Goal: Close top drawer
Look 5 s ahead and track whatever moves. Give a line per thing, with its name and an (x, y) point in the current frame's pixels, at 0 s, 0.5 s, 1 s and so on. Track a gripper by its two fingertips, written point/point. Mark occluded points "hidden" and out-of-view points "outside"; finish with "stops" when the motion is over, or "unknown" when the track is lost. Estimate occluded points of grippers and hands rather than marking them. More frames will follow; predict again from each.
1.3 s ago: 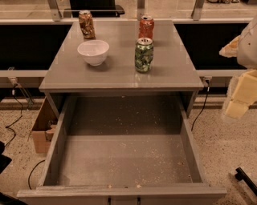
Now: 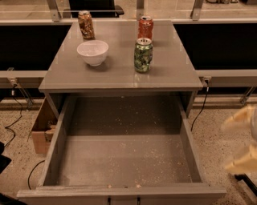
gray drawer with black handle: (124, 153) (124, 153) (124, 153) (124, 153) (124, 153) (124, 153) (124, 153) (124, 147) (124, 140) (124, 134) (124, 128)
white gripper with yellow fingers: (222, 127)/(225, 167) (231, 184)/(235, 196) outside outside outside outside outside (164, 203)/(173, 203) (164, 200)/(172, 201) (163, 193)/(171, 196) (163, 185)/(170, 190)

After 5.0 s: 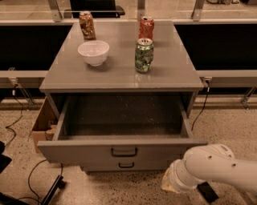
gray drawer with black handle: (124, 128) (124, 123) (124, 117) (124, 114) (123, 111) (123, 109) stops
white gripper with yellow fingers: (163, 185)/(170, 190) (167, 175)/(174, 179) (171, 164)/(177, 168) (174, 150)/(180, 154) (178, 136)/(184, 139) (181, 129)/(187, 132) (184, 137)/(190, 140) (186, 144)/(193, 148) (197, 160)/(204, 165) (221, 153)/(228, 159) (245, 134)/(251, 140)

